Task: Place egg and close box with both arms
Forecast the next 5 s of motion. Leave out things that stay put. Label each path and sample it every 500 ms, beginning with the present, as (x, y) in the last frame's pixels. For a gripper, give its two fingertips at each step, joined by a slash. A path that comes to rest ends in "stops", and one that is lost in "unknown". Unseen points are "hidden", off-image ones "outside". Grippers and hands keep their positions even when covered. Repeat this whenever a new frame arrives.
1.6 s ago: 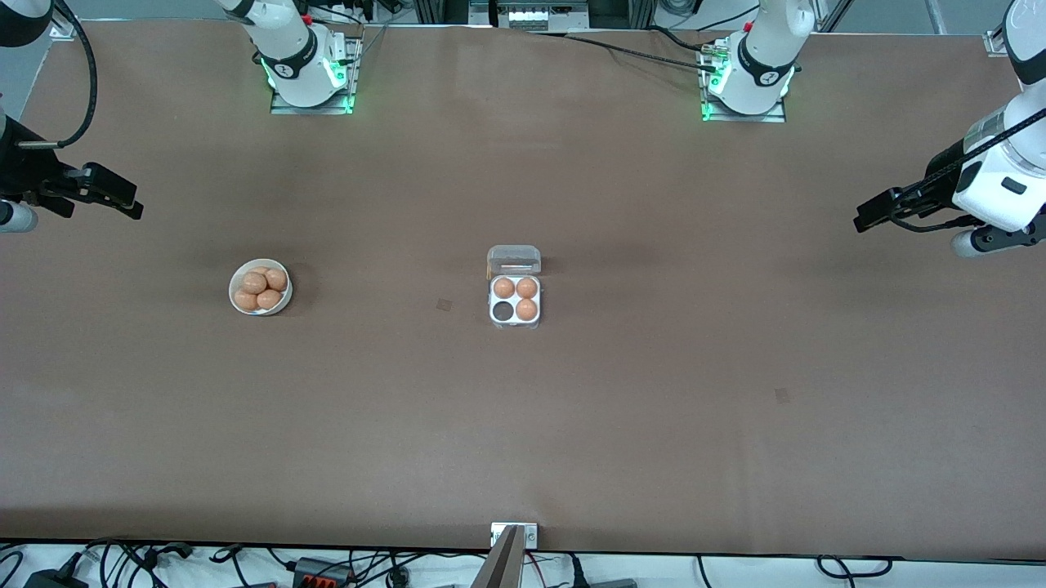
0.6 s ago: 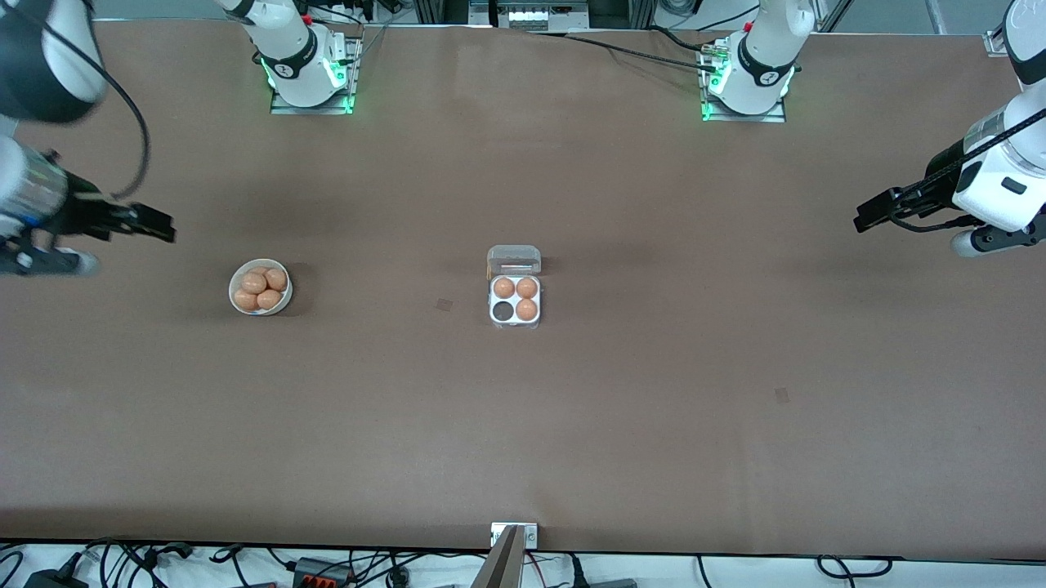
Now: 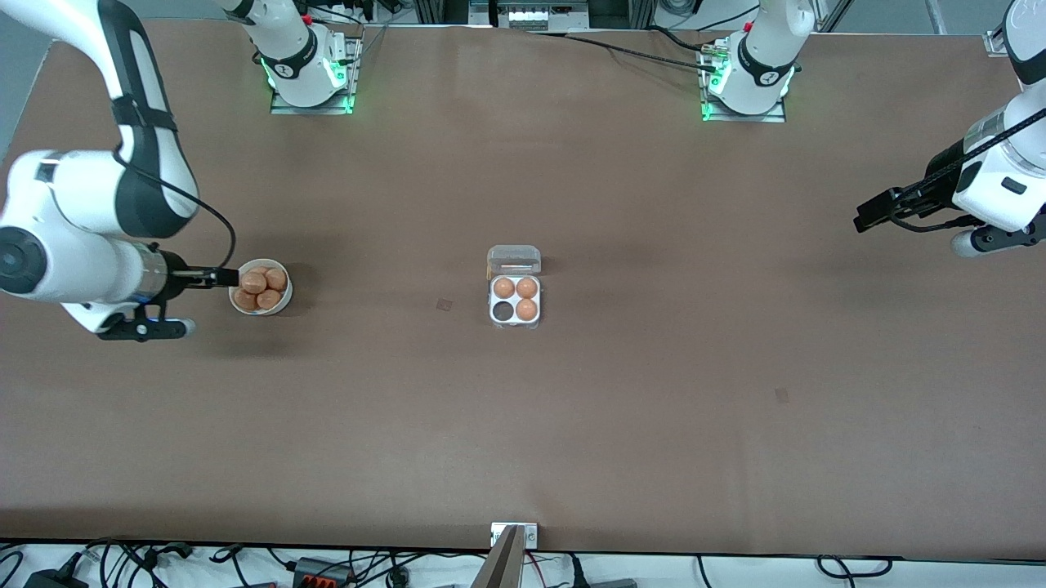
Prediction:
brown egg: (255, 283) hidden hidden hidden hidden hidden hidden (260, 284) (325, 300) (427, 300) (495, 294)
robot's right gripper: (183, 281)/(233, 280) (213, 286)/(260, 280) (220, 289)/(266, 278) (229, 289)/(267, 279) (232, 289)/(268, 280) (242, 288)/(265, 282) (242, 289)/(264, 283) (244, 302)/(267, 297) (308, 322)/(331, 314) (412, 325)/(437, 319) (482, 319)/(505, 315)

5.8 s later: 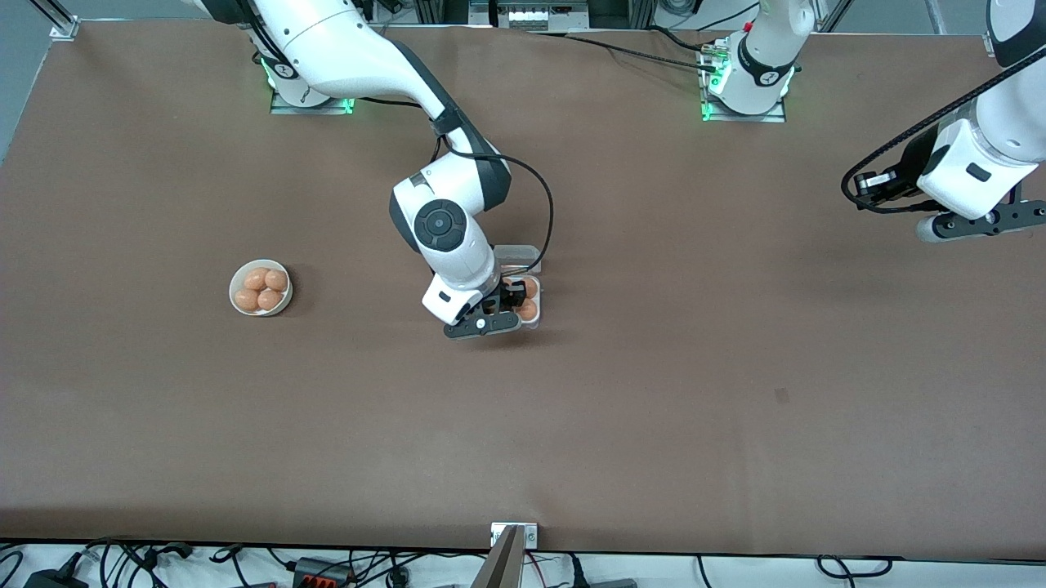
robot's left gripper: (858, 204)/(865, 203) (858, 203)/(860, 203) (859, 203)/(860, 203) (859, 203)/(860, 203) (858, 203)/(860, 203) (859, 204)/(865, 203) (860, 204)/(864, 203) (860, 204)/(864, 203) (829, 206)/(830, 206) (706, 236)/(706, 236) (607, 271)/(608, 271)
robot's right gripper: (487, 313)/(508, 309) (492, 307)/(513, 303) (478, 311)/(515, 306) (381, 318)/(433, 321) (261, 311)/(316, 314) (144, 302)/(197, 311) (58, 260)/(122, 263) (83, 235)/(144, 236) (88, 230)/(149, 231) stops

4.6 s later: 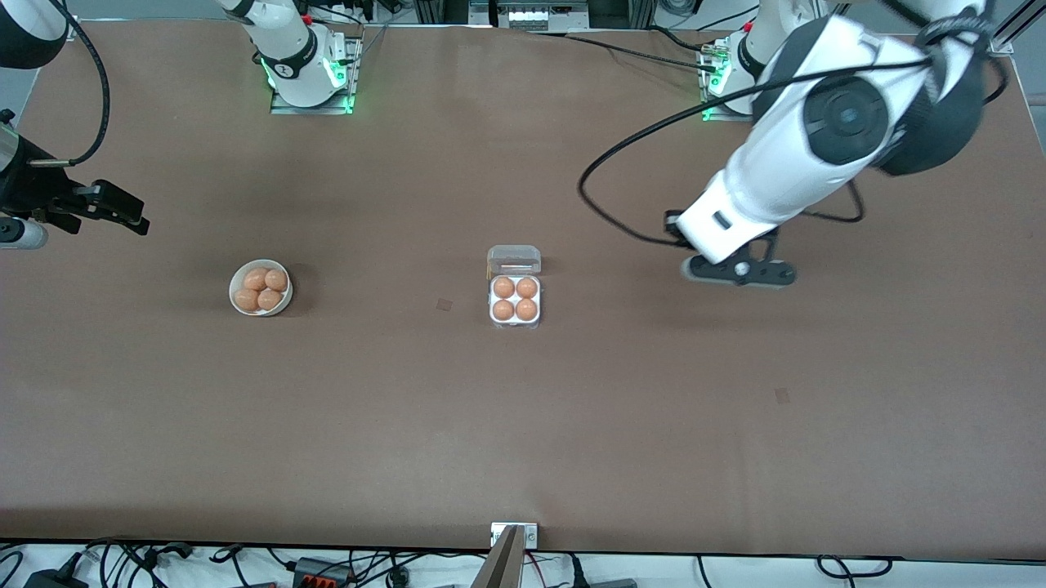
clear plastic egg box lid: (513, 260) (513, 260) (513, 260) (513, 260) (513, 261) (513, 271) (515, 287) (515, 297) stops
robot's left gripper: (688, 244)/(689, 244) (590, 274)/(590, 274) (537, 247)/(537, 247) (509, 222)/(510, 222) (521, 240)/(522, 240) (523, 253)/(524, 253) (531, 289)/(532, 289) (529, 307)/(529, 307) (538, 319)/(538, 319) (652, 334)/(653, 333) (726, 306)/(727, 306)

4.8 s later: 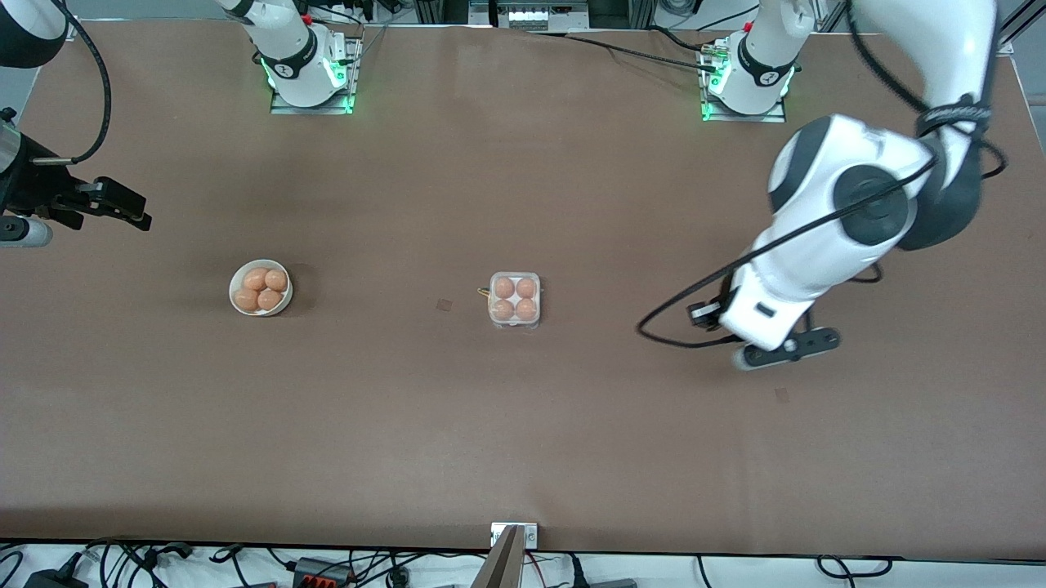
robot's left gripper: (708, 325)/(708, 325) (751, 273)/(752, 273) (799, 246)/(799, 246) (816, 232)/(816, 232) (813, 228)/(819, 227) (807, 228)/(840, 221) (810, 222)/(866, 208) (818, 227)/(874, 212) (843, 236)/(898, 219) (838, 233)/(895, 217) (831, 222)/(892, 216)

